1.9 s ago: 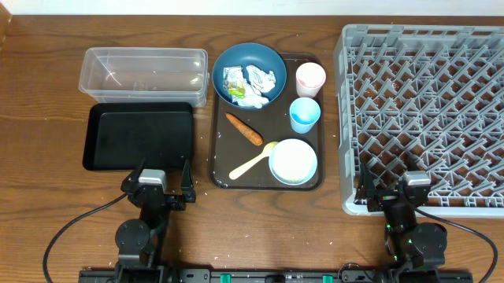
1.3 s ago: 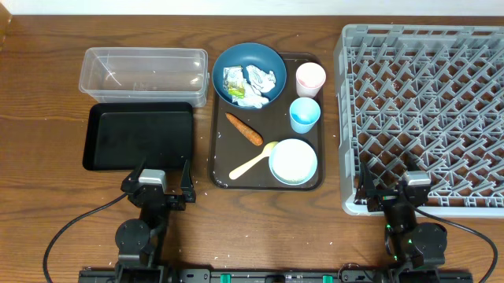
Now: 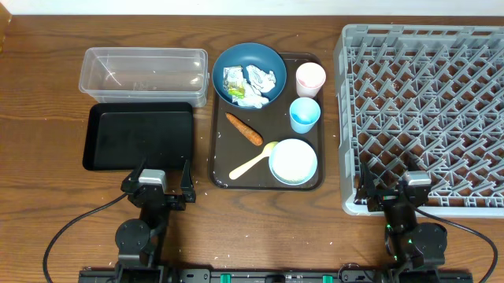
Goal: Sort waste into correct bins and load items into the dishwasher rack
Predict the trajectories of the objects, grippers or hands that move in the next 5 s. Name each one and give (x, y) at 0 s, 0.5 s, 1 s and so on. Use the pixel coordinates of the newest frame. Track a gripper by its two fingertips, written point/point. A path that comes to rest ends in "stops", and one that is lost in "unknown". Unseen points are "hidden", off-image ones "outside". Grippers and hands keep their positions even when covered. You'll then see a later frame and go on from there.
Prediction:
crumpled white napkin: (256, 86) (256, 86) (256, 86) (256, 86) (256, 86) (256, 88) (254, 91) (238, 73) (216, 64) (189, 77) (178, 83)
green and silver wrapper: (234, 82) (234, 82) (234, 82) (234, 82) (234, 82) (235, 84) (237, 86) hidden hidden (153, 86) (151, 88)
robot's left gripper: (148, 159)/(188, 162) (144, 157)/(186, 160) (143, 107)/(187, 113) (200, 50)/(239, 58) (243, 60)/(277, 66) (237, 84)/(269, 84) (251, 87)/(256, 87) (249, 61)/(250, 61) (187, 40)/(188, 40) (162, 66)/(163, 66) (152, 74)/(175, 64)
robot's right gripper: (364, 161)/(407, 159) (367, 156)/(415, 149) (371, 125)/(423, 112) (354, 108)/(399, 90) (344, 119)/(384, 100) stops

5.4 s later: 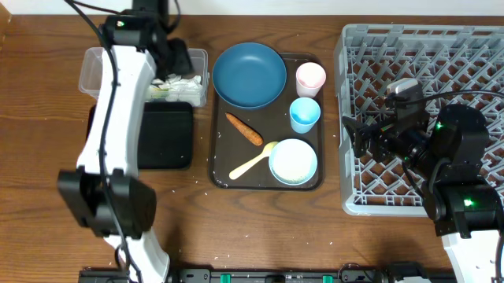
carrot: (245, 130) (245, 130) (245, 130) (246, 130) (246, 130) (219, 135) (184, 140) (149, 146) (143, 152) (143, 158) hidden
robot's left gripper: (159, 75)/(186, 68) (228, 118)/(254, 113) (236, 129)/(260, 123) (243, 134)/(257, 130) (249, 135)/(256, 133) (233, 131)/(241, 129) (173, 127)/(180, 123) (140, 149)/(143, 142) (142, 160)/(148, 141) (154, 129)/(171, 115) (211, 116)/(233, 114)

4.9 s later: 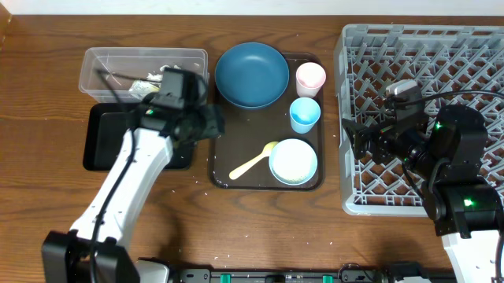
light blue bowl: (293, 162) (293, 162) (293, 162) (293, 162) (293, 162) (289, 160) (285, 157) (274, 152) (258, 145) (217, 131) (175, 122)
white rice: (293, 162) (293, 162) (293, 162) (293, 162) (293, 162) (289, 161) (285, 158) (274, 153) (258, 147) (216, 133) (172, 125)
robot's left gripper: (205, 123)/(226, 119) (238, 130)/(259, 133) (264, 142)/(285, 149) (307, 155)/(325, 166) (307, 164)/(321, 172) (305, 165)/(313, 168) (306, 164)/(307, 164) (299, 164)/(300, 165) (286, 144)/(287, 145) (231, 123)/(232, 123) (178, 107)/(179, 107)

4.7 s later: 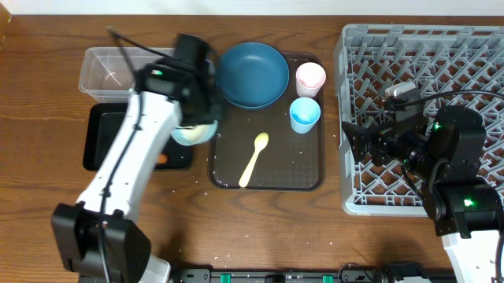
light blue bowl: (194, 123) (162, 122) (157, 120) (151, 119) (146, 112) (147, 111) (141, 111) (142, 113) (177, 118) (221, 125) hidden
white rice: (193, 126) (157, 125) (154, 131) (150, 137) stops
robot's left gripper: (208, 113)/(209, 113) (168, 109)/(169, 109) (159, 110)/(159, 110) (146, 110)/(146, 110) (133, 100)/(133, 100) (132, 100)/(132, 99) (124, 99)/(123, 99) (126, 102)/(126, 101) (132, 101)/(132, 100) (217, 115)/(218, 115) (289, 156)/(289, 157)

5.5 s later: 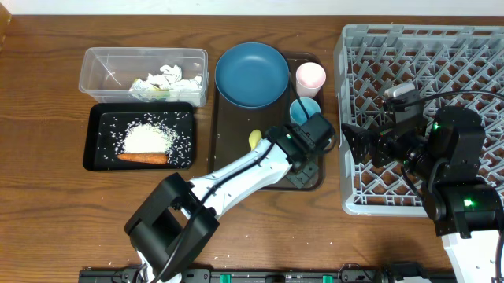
light blue cup: (304, 115) (304, 115) (304, 115) (304, 115) (304, 115) (305, 119) (298, 110) (289, 98) (281, 86) stops
robot's left gripper: (298, 168)/(299, 169) (294, 171)/(304, 181) (268, 141)/(287, 152) (272, 89)/(295, 96) (283, 107)/(298, 111) (292, 114)/(298, 116) (286, 111)/(287, 111) (261, 84)/(262, 84) (266, 82)/(266, 82) (269, 84)/(269, 84) (271, 86)/(272, 86)
robot's right gripper: (343, 126)/(382, 109) (343, 125)/(383, 109) (343, 123)/(384, 107) (343, 121)/(384, 105) (343, 123)/(383, 107) (343, 125)/(383, 110) (344, 124)/(384, 109) (324, 98)/(355, 83) (295, 104)/(309, 81) (281, 102)/(294, 81) (281, 100)/(291, 82)

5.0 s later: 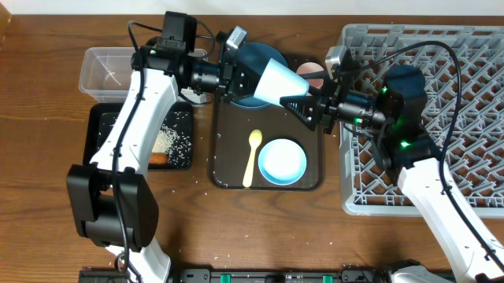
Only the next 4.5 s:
light blue cup: (280, 84) (306, 80) (373, 85) (406, 109) (407, 128) (400, 136) (393, 145) stops
robot's left gripper: (271, 86)/(272, 86) (269, 89)/(273, 87) (236, 91)/(244, 90) (221, 96)/(229, 96) (220, 97)/(228, 96) (220, 97)/(228, 97) (220, 98)/(228, 97) (262, 71)/(280, 75) (284, 73)/(305, 79) (291, 76)/(310, 82)
robot's right gripper: (281, 100)/(291, 82) (316, 85)/(328, 73) (381, 82)/(400, 84) (408, 115)/(432, 124) (403, 120)/(429, 128) (389, 133)/(412, 139) (378, 132)/(415, 140) (381, 112)/(423, 121) (375, 113)/(418, 121) (375, 113)/(418, 121)

